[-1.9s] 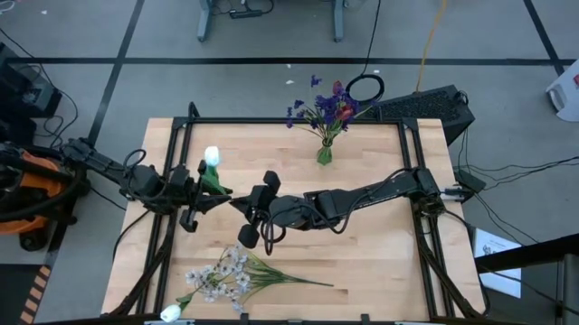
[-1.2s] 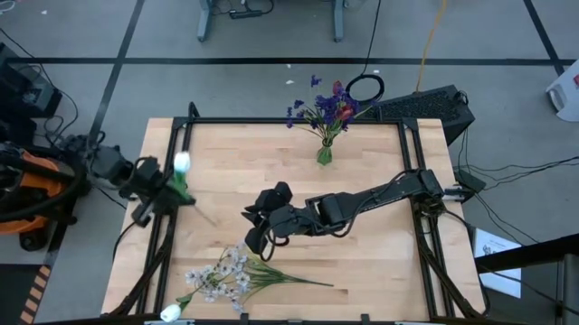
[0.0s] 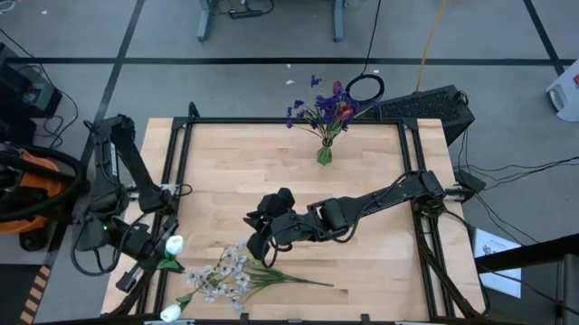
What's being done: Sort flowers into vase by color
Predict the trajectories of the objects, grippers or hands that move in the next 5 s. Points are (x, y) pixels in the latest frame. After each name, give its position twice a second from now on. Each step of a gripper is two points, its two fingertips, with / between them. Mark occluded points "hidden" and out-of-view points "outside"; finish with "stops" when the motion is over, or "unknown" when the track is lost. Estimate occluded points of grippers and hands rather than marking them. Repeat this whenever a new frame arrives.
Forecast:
white tulip with green leaves: (173, 258) (182, 261) (189, 258) (187, 257) (185, 255) (182, 254) (178, 254) (175, 253) (170, 255) stops
robot's left gripper: (184, 271)/(184, 272) (190, 274)/(190, 275) (196, 271)/(195, 273) (198, 269)/(196, 273) (196, 266)/(190, 276) (188, 256)/(180, 266) (185, 256)/(176, 266) (186, 252)/(178, 261) (183, 228)/(176, 237) (193, 197)/(191, 205) (194, 189)/(194, 190)
robot's right gripper: (245, 218)/(247, 215) (247, 231)/(249, 227) (247, 252)/(249, 248) (246, 242)/(248, 238) (248, 234)/(250, 231) (252, 225)/(254, 221) (254, 223)/(256, 219) (253, 215)/(255, 211) (253, 214)/(255, 210) (253, 214)/(255, 210) (281, 212)/(284, 210)

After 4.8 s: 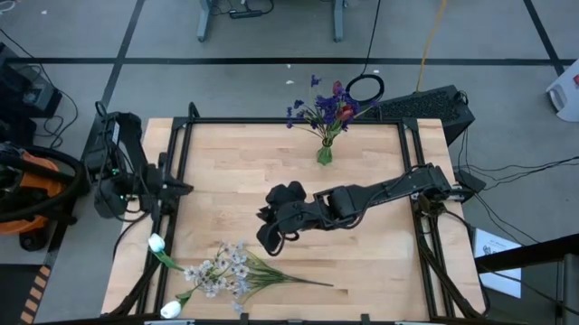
pale blue flower bunch: (261, 278) (261, 278) (261, 278) (261, 278) (261, 278) (260, 275) (260, 271) (270, 242) (284, 207) (298, 171) (296, 160)
robot's left gripper: (194, 189)/(194, 190) (195, 189)/(195, 189) (195, 187)/(195, 187) (194, 189)/(194, 189) (194, 192)/(194, 192) (196, 200)/(196, 200) (204, 206)/(204, 206) (229, 200)/(229, 200) (253, 194)/(253, 194) (268, 186)/(268, 186) (280, 179)/(280, 181)
robot's right gripper: (258, 213)/(260, 210) (296, 222)/(297, 220) (286, 251)/(290, 240) (275, 278)/(278, 264) (277, 282)/(279, 269) (280, 272)/(281, 270) (280, 269)/(280, 269) (301, 242)/(301, 241) (318, 226)/(318, 226) (305, 183)/(305, 183) (290, 171)/(290, 170)

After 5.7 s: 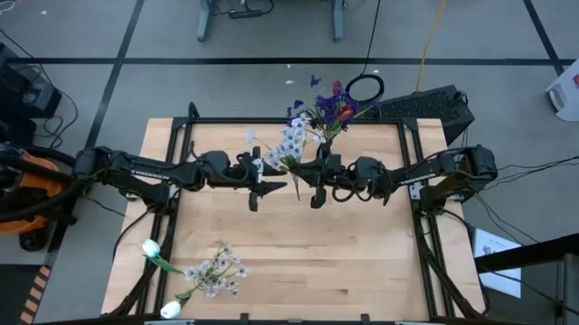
pale blue flower bunch: (289, 153) (281, 152) (281, 152) (284, 152) (250, 153) (208, 173) (198, 187) (195, 199) (193, 207) (189, 224) (184, 240)
robot's left gripper: (286, 173)/(286, 184) (289, 169)/(289, 179) (290, 172)/(290, 175) (290, 178)/(290, 179) (255, 173)/(255, 173) (211, 195)/(210, 195) (202, 220)/(201, 220) (204, 226)/(204, 226) (202, 232)/(202, 232) (192, 256)/(192, 256) (192, 262)/(192, 262)
robot's right gripper: (290, 166)/(290, 166) (285, 166)/(285, 166) (285, 168)/(285, 167) (286, 165)/(287, 159) (304, 179)/(305, 171) (302, 209)/(302, 209) (285, 229)/(285, 229) (286, 242)/(286, 242) (286, 241)/(286, 241) (281, 241)/(281, 241) (280, 242)/(280, 242)

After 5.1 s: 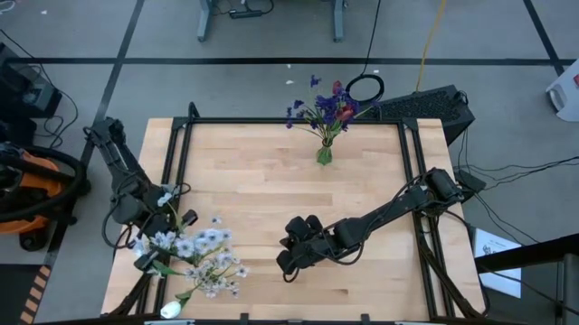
pale blue flower bunch: (184, 244) (187, 254) (185, 256) (185, 258) (185, 258) (185, 258) (185, 255) (185, 254) (193, 258) stops
white tulip with green leaves: (181, 302) (185, 302) (191, 299) (195, 300) (195, 302) (192, 302) (185, 297) (177, 292) (189, 298) (196, 301) (196, 301)
robot's left gripper: (193, 263)/(193, 263) (199, 269)/(199, 269) (201, 270)/(199, 272) (203, 273)/(201, 275) (202, 274)/(200, 276) (202, 274)/(199, 276) (204, 270)/(196, 278) (199, 262)/(191, 270) (195, 257)/(187, 265) (197, 260)/(190, 269) (197, 250)/(190, 259)

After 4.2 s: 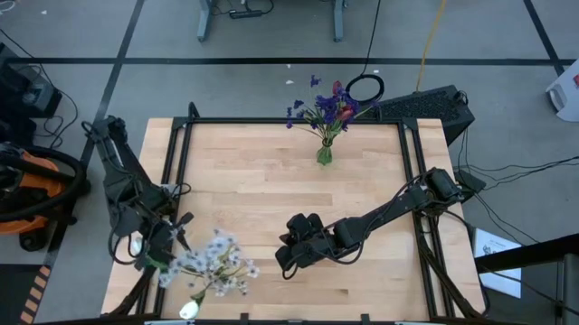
white tulip with green leaves: (154, 260) (155, 259) (156, 258) (159, 258) (161, 258) (164, 262) (168, 266) (177, 265) (188, 257) (198, 247) (213, 231)
pale blue flower bunch: (196, 260) (195, 259) (194, 259) (195, 261) (195, 262) (185, 279) (173, 299) (170, 306) (182, 299) (191, 285) (208, 256)
white tulip with green leaves: (196, 301) (196, 301) (196, 301) (195, 303) (194, 304) (189, 310) (183, 318) (180, 320) (185, 315) (193, 299) (208, 265)
small white flower bunch: (226, 273) (226, 273) (226, 275) (226, 277) (225, 279) (207, 292) (184, 308) (173, 313) (181, 306) (190, 292) (206, 260)
clear glass vase: (219, 283) (219, 283) (219, 284) (219, 284) (219, 285) (222, 292) (226, 301) (234, 302) (243, 294) (251, 287) (262, 272)
robot's left gripper: (195, 258)/(187, 267) (196, 255)/(188, 264) (195, 254)/(188, 263) (197, 258)/(190, 264) (196, 258)/(188, 264) (192, 260)/(192, 260) (195, 261)/(195, 261) (207, 237)/(207, 237) (212, 228)/(212, 228) (220, 211)/(220, 211) (222, 185)/(222, 185)

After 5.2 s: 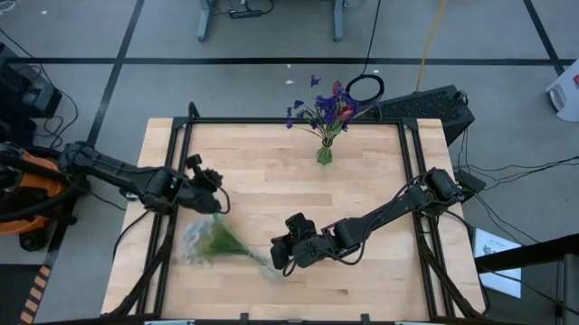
white tulip with green leaves: (219, 224) (221, 219) (223, 214) (224, 209) stops
pale blue flower bunch: (214, 244) (218, 240) (221, 237) (224, 234) stops
white tulip with green leaves: (214, 252) (217, 248) (220, 244) (223, 240) stops
small white flower bunch: (213, 247) (215, 244) (218, 241) (221, 237) stops
clear glass vase: (267, 265) (274, 258) (281, 250) (288, 242) (288, 242) (289, 242) (289, 242) (289, 242) (289, 242) (292, 242) (295, 242)
robot's left gripper: (222, 176)/(222, 176) (224, 176)/(225, 177) (229, 192)/(229, 193) (238, 193)/(238, 194) (244, 209)/(243, 210) (226, 214)/(226, 215) (218, 214)/(218, 214) (214, 219)/(214, 219) stops
robot's right gripper: (271, 240)/(271, 240) (272, 240)/(272, 240) (271, 229)/(271, 229) (273, 214)/(273, 214) (280, 212)/(280, 212) (279, 213)/(279, 213) (256, 214)/(256, 214) (272, 239)/(274, 228) (271, 251)/(275, 231) (281, 248)/(282, 234) (309, 245)/(309, 236)

